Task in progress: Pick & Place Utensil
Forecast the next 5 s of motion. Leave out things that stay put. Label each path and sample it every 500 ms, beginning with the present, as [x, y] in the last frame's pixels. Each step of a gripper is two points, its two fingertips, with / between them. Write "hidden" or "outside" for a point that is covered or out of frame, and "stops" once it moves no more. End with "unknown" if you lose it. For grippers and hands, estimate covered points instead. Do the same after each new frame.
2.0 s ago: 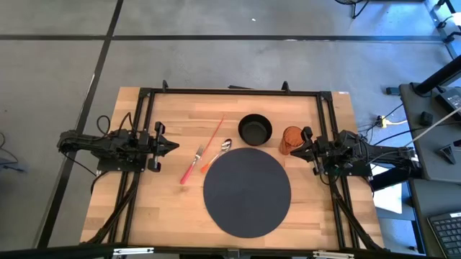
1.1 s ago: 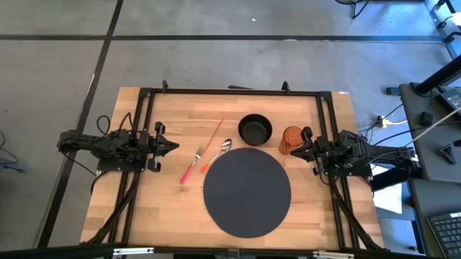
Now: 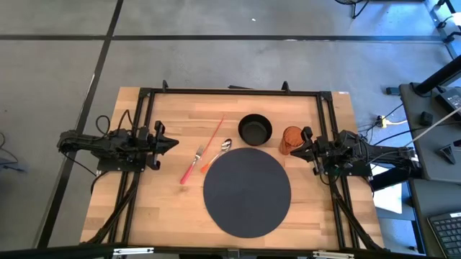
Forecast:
robot's left gripper: [179, 142]/[179, 142] [179, 142]/[179, 143] [179, 141]/[179, 141] [179, 131]/[179, 131] [205, 120]/[205, 120] [249, 128]/[249, 129] [252, 136]/[251, 144] [252, 142]/[251, 151] [252, 142]/[251, 150] [252, 144]/[252, 145] [253, 144]/[253, 144]

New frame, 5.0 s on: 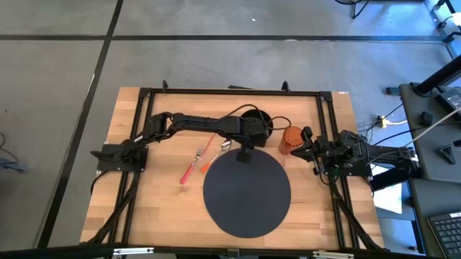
black bowl: [256, 125] [258, 147] [256, 172] [252, 180] [249, 188] stops
robot's left gripper: [253, 144]/[253, 144] [247, 166]/[247, 166] [243, 193]/[243, 193] [239, 203]/[239, 203] [238, 205]/[238, 205] [239, 203]/[238, 204] [238, 198]/[234, 204] [234, 180]/[233, 182] [209, 142]/[209, 142] stops

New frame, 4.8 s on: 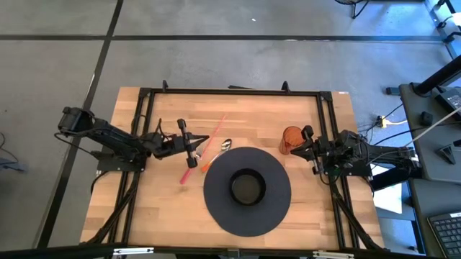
robot's left gripper: [209, 137]/[209, 137] [200, 141]/[200, 141] [187, 132]/[187, 132] [173, 131]/[173, 131] [185, 130]/[185, 130] [184, 127]/[184, 127] [180, 129]/[180, 129] [181, 130]/[181, 130] stops
robot's right gripper: [291, 153]/[291, 152] [294, 154]/[294, 153] [295, 155]/[294, 153] [295, 155]/[294, 153] [295, 154]/[294, 153] [295, 154]/[294, 153] [296, 157]/[295, 156] [310, 159]/[309, 158] [294, 159]/[292, 152] [289, 165]/[286, 152] [294, 158]/[292, 146]

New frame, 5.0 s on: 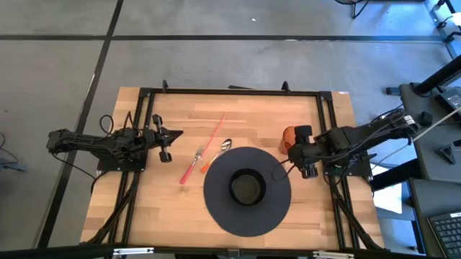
orange translucent cup: [291, 140] [291, 140] [291, 140] [291, 140] [291, 140] [285, 143] [284, 154] [283, 163] stops
robot's right gripper: [294, 158]/[292, 146] [293, 151]/[293, 140] [293, 151]/[292, 140] [293, 150]/[292, 141] [292, 146]/[292, 146] [288, 152]/[288, 151] [289, 172]/[288, 171] [285, 174]/[285, 173] [284, 175]/[283, 173] [286, 176]/[283, 170] [295, 157]/[294, 152]

